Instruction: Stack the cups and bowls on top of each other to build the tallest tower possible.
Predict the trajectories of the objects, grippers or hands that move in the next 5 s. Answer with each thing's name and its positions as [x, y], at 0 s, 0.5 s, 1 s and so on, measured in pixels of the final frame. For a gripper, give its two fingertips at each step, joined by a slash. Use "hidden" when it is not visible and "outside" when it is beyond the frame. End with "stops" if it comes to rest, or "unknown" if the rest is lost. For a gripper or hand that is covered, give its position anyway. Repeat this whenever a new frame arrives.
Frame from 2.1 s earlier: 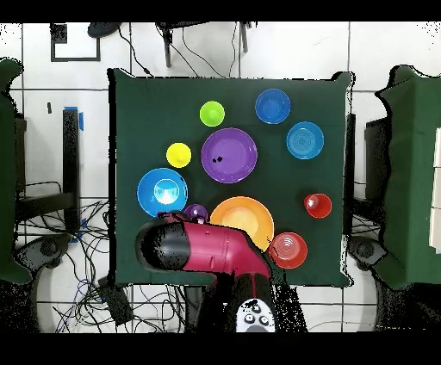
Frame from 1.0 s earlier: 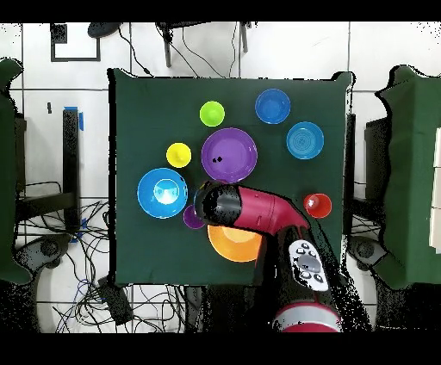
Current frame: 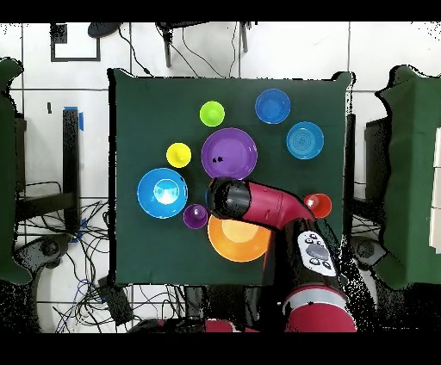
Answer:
gripper: [225, 185]/[238, 188] [225, 185]/[238, 188] [228, 185]/[241, 188] [230, 182]/[243, 185] [232, 179]/[245, 183] [232, 177]/[246, 181] [231, 177]/[244, 181] [229, 177]/[242, 181] [229, 179]/[242, 182] [227, 183]/[238, 190] [233, 197]/[241, 207]

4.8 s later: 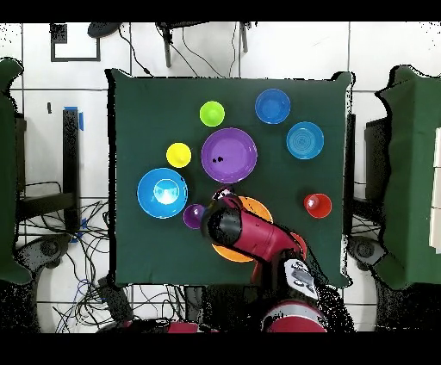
large orange bowl: [241, 229] [243, 239] [247, 242] [250, 246] [251, 246] [252, 242] [252, 233] [250, 228] stops
gripper: [231, 192]/[240, 201] [234, 207]/[241, 217] [232, 215]/[240, 224] [235, 217]/[240, 223] [237, 218]/[239, 221] [240, 215]/[240, 215] [236, 206]/[239, 209] [232, 202]/[241, 212] stops

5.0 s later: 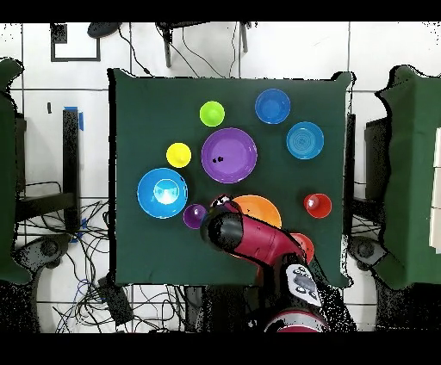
large orange bowl: [249, 226] [249, 225] [249, 225] [249, 225] [250, 228] [248, 226] [248, 224] [245, 220] [240, 216] [239, 212] [239, 206]
gripper: [230, 201]/[239, 211] [228, 200]/[237, 210] [228, 200]/[237, 210] [228, 200]/[237, 210] [230, 202]/[232, 204] [228, 203]/[228, 203] [228, 202]/[228, 202] [228, 201]/[228, 201] [226, 201]/[226, 201] [229, 201]/[229, 201] [231, 198]/[231, 198]

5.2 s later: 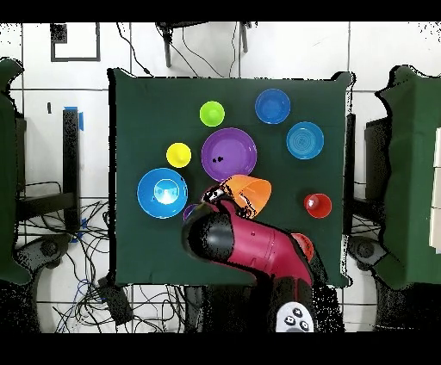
large orange bowl: [240, 204] [249, 197] [250, 191] [236, 182] [213, 173] [193, 166] [172, 160] [150, 157] [136, 153] [122, 151] [116, 148]
gripper: [234, 194]/[234, 194] [246, 188]/[246, 188] [251, 185]/[251, 185] [236, 174]/[236, 174] [213, 165]/[213, 165] [188, 159]/[188, 159] [163, 151]/[163, 151] [139, 151]/[139, 151] [125, 145]/[125, 145] [108, 145]/[108, 145] [104, 141]/[104, 141]

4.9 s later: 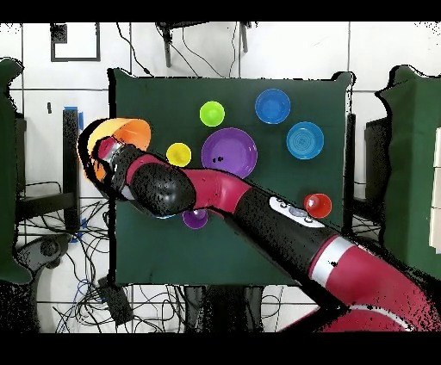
large orange bowl: [116, 149] [120, 142] [121, 141] [116, 140] [107, 137] [101, 135] [101, 136] [106, 135] [113, 132] [124, 123] [126, 119]
gripper: [104, 141]/[104, 141] [109, 132]/[109, 132] [112, 132]/[112, 132] [104, 132]/[104, 132] [95, 128]/[95, 128] [89, 127]/[89, 127] [91, 128]/[91, 128] [95, 126]/[95, 126] [104, 122]/[104, 122] [118, 113]/[118, 113] [116, 111]/[116, 111]

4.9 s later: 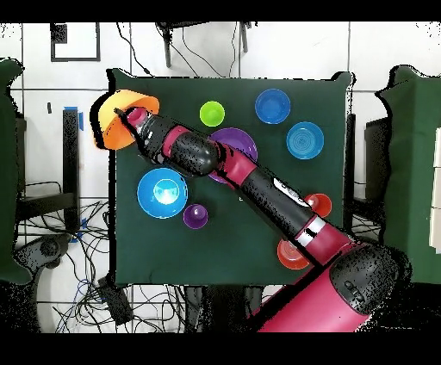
large orange bowl: [127, 118] [125, 120] [134, 118] [142, 117] [144, 118] [140, 123] stops
gripper: [119, 110]/[119, 110] [114, 111]/[114, 111] [128, 110]/[128, 110] [139, 110]/[139, 110] [140, 111]/[140, 111] [136, 116]/[136, 116] [137, 118]/[137, 118] [133, 121]/[133, 121] [131, 123]/[131, 123] [137, 123]/[137, 123] [140, 122]/[140, 122]

